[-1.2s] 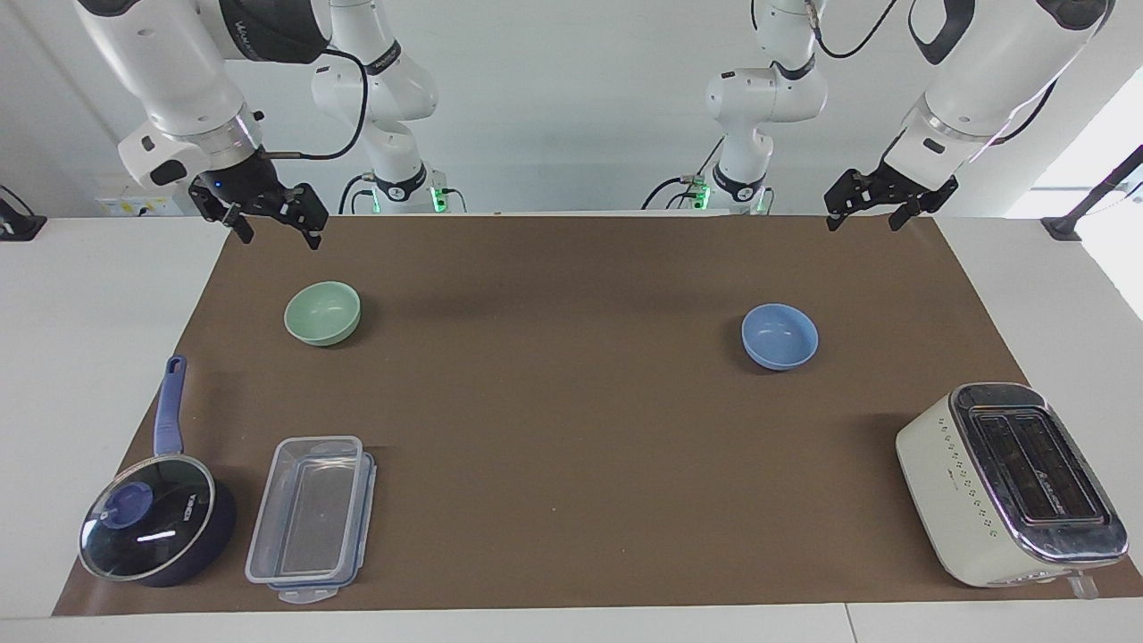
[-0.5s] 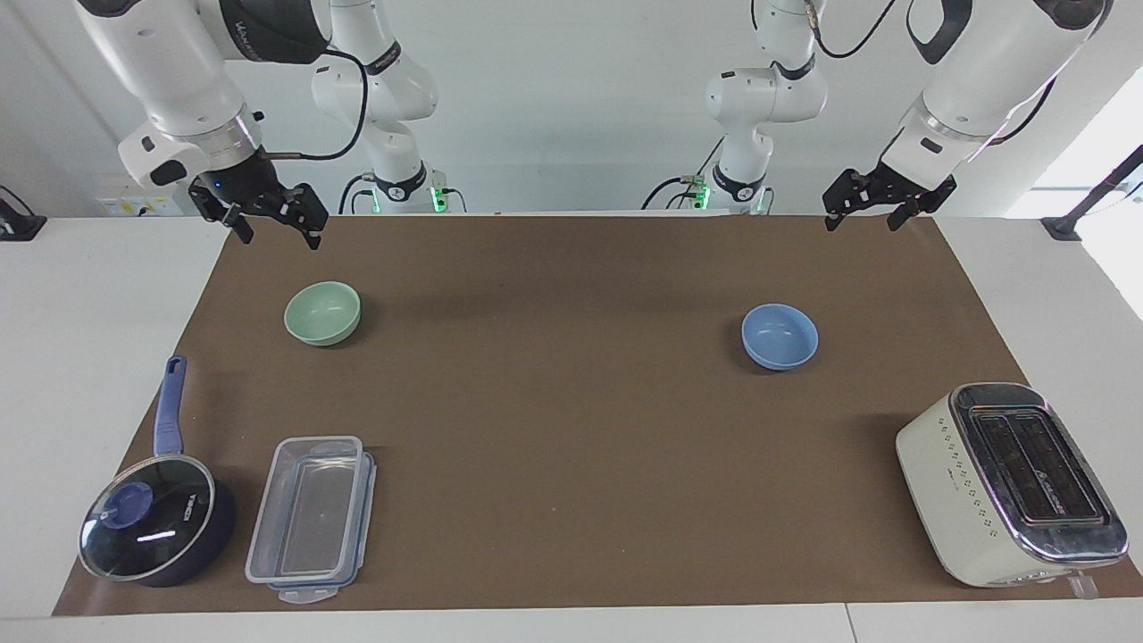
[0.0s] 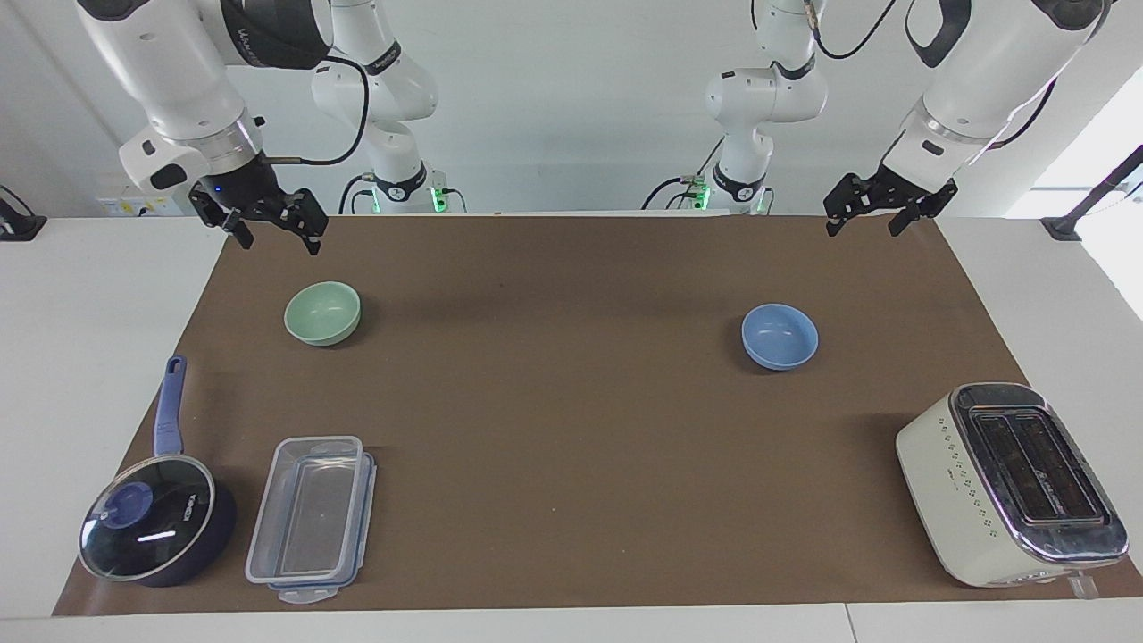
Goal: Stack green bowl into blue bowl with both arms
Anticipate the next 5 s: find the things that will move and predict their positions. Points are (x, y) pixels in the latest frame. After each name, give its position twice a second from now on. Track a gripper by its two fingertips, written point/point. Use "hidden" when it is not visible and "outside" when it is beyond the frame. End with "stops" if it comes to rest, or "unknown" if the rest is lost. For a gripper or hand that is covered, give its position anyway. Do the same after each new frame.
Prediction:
green bowl: (321, 314) (321, 314) (321, 314) (321, 314) (321, 314) (321, 314) (322, 315) (333, 304) (415, 288) (505, 289) (564, 300)
blue bowl: (780, 338) (780, 338) (780, 338) (780, 338) (777, 334) (772, 330) (670, 321) (567, 318) stops
robot's left gripper: (835, 233)/(892, 232) (825, 270)/(879, 269) (797, 318)/(842, 319) (792, 330)/(825, 331) (806, 334)/(808, 334) (793, 330)/(795, 330) (629, 315)/(631, 315) (590, 319)/(592, 319) (592, 319)/(618, 317) (706, 302)/(754, 298) (827, 271)/(881, 273)
robot's right gripper: (252, 244)/(314, 250) (255, 245)/(317, 251) (256, 268)/(315, 273) (243, 287)/(295, 292) (257, 307)/(303, 309) (268, 312)/(313, 311) (289, 315)/(300, 315) (280, 306)/(282, 306) (371, 286)/(373, 285) (486, 286)/(488, 285) (528, 308)/(530, 308)

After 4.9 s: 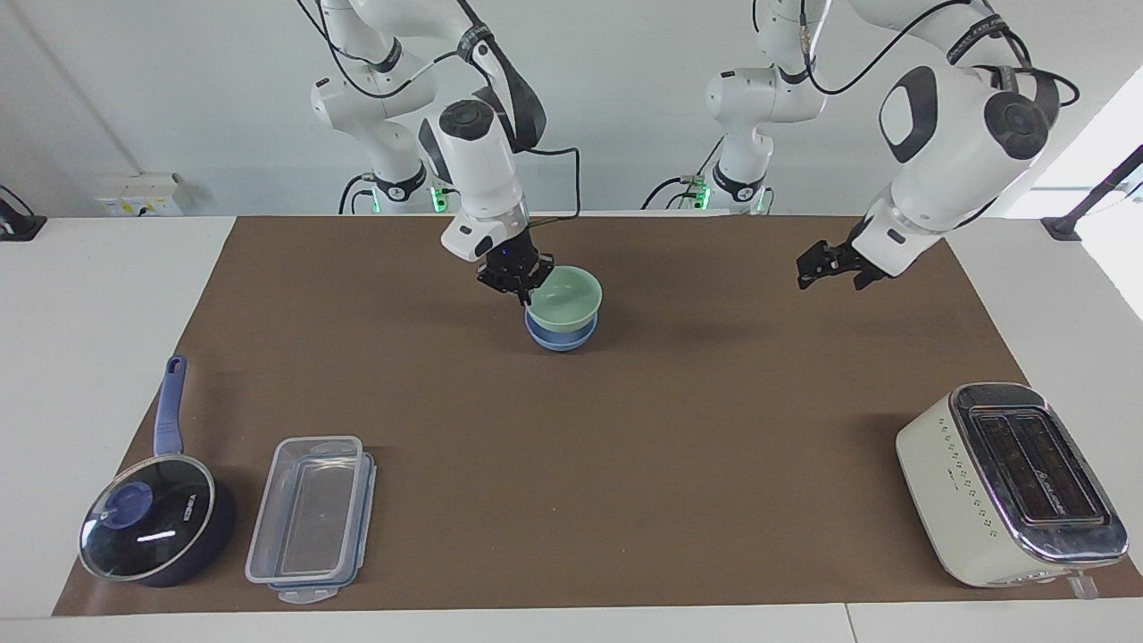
robot's left gripper: (804, 285)/(856, 285) (849, 228)/(906, 231) (849, 228)/(907, 232) (851, 231)/(910, 235) (855, 238)/(915, 240) (858, 243)/(918, 245) stops
robot's right gripper: (525, 303)/(527, 303) (526, 310)/(528, 310) (523, 308)/(525, 308) (528, 305)/(530, 305) (529, 305)/(531, 305) (514, 306)/(544, 301) (430, 294)/(481, 292) (347, 278)/(400, 281) (308, 264)/(367, 268) (293, 252)/(352, 257) (282, 249)/(342, 255)

